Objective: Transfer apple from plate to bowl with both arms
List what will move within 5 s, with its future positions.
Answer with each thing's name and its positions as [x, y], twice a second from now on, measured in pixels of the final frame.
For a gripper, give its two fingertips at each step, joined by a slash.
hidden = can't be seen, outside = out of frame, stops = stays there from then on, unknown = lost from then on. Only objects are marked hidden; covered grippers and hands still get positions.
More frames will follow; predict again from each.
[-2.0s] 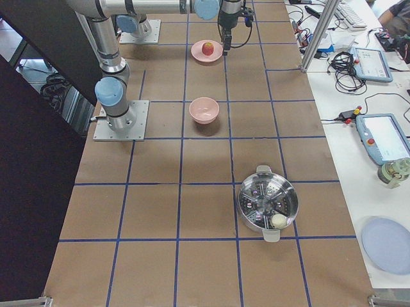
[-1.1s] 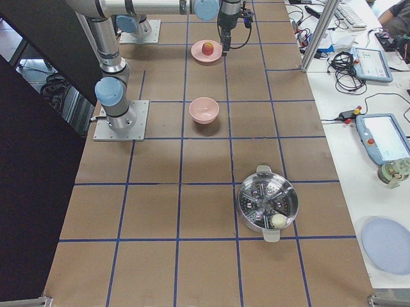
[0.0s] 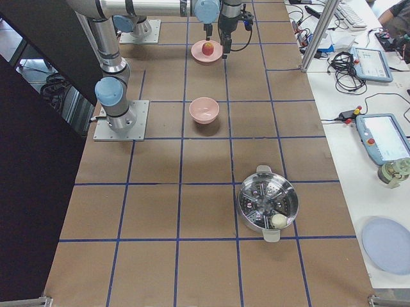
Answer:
red apple: [208, 49] [208, 49] [208, 49] [208, 49] [208, 49] hidden hidden hidden hidden [209, 56] [209, 72]
pink bowl: [204, 110] [204, 110] [204, 110] [205, 109] [208, 106] [210, 89] [212, 75] [211, 77] stops
robot's left gripper: [205, 30]/[207, 39] [206, 35]/[207, 45] [207, 38]/[208, 47] [207, 41]/[208, 50] [207, 42]/[208, 51] [209, 40]/[210, 47] [211, 28]/[211, 35] [213, 18]/[214, 25] [208, 26]/[210, 33] [208, 48]/[211, 55] [207, 69]/[211, 76]
robot's right gripper: [222, 46]/[224, 59] [218, 84]/[219, 97] [214, 111]/[214, 125] [207, 116]/[208, 127] [208, 116]/[208, 117] [213, 93]/[213, 94] [210, 85]/[210, 85] [209, 85]/[209, 87] [222, 72]/[221, 83] [225, 63]/[223, 77] [225, 59]/[223, 73]

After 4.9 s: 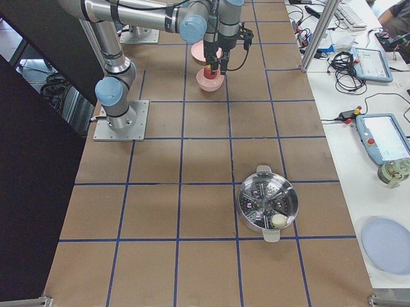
red apple: [209, 72] [207, 74] [206, 77] [208, 79] stops
robot's left gripper: [208, 67]/[213, 73] [205, 70]/[210, 77] [205, 71]/[209, 78] [204, 68]/[209, 78] [205, 52]/[209, 62] [206, 27]/[209, 36] [212, 5]/[213, 13] outside/[216, 4] stops

